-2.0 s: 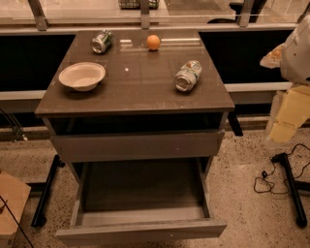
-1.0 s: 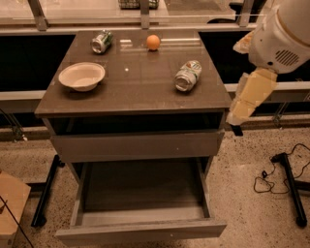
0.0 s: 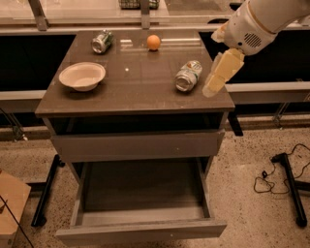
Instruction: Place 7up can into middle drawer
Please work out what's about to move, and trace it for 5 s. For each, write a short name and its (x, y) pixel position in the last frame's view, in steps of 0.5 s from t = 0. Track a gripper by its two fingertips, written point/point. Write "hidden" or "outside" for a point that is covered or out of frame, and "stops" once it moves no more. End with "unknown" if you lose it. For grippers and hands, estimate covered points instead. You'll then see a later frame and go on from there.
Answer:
white and green 7up can: (188, 76) (188, 76) (188, 76) (188, 76) (188, 76) (186, 74) (184, 73) (179, 71) (175, 70) (171, 70) (169, 72)
robot gripper with yellow fingers: (207, 94)/(207, 83) (200, 95)/(201, 84) (194, 96)/(195, 85) (188, 91)/(189, 80) (183, 91)/(184, 78) (180, 91)/(179, 77) (177, 91)/(175, 77) (174, 89)/(171, 76) (171, 87)/(167, 75) (168, 86)/(164, 75) (167, 90)/(163, 78)

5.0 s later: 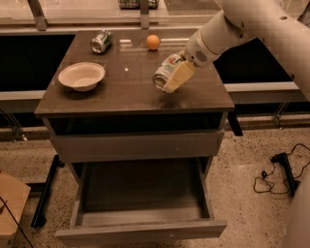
white and green 7up can: (169, 72) (166, 84) (164, 101) (168, 128) (177, 166) (176, 169) (175, 172) (176, 178) (176, 185) (175, 186) (168, 188)
robot gripper with yellow fingers: (167, 90)/(163, 78) (165, 105)/(160, 90) (163, 125)/(157, 108) (161, 152)/(157, 132) (167, 187)/(164, 170) (166, 189)/(163, 172) (165, 191)/(162, 175) (166, 193)/(164, 179) (167, 196)/(165, 184) (166, 198)/(164, 186) (160, 199)/(158, 188)

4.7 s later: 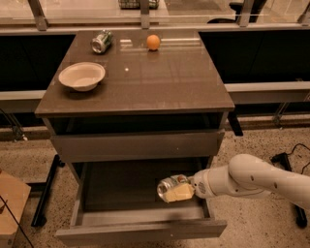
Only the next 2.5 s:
white and green 7up can: (174, 187) (165, 189) (155, 190) (153, 192) (153, 193) (154, 195)
robot gripper with yellow fingers: (166, 199)/(164, 186) (156, 199)/(155, 188) (147, 200)/(146, 190) (145, 201)/(144, 191) (145, 202)/(144, 192) (146, 203)/(145, 193)

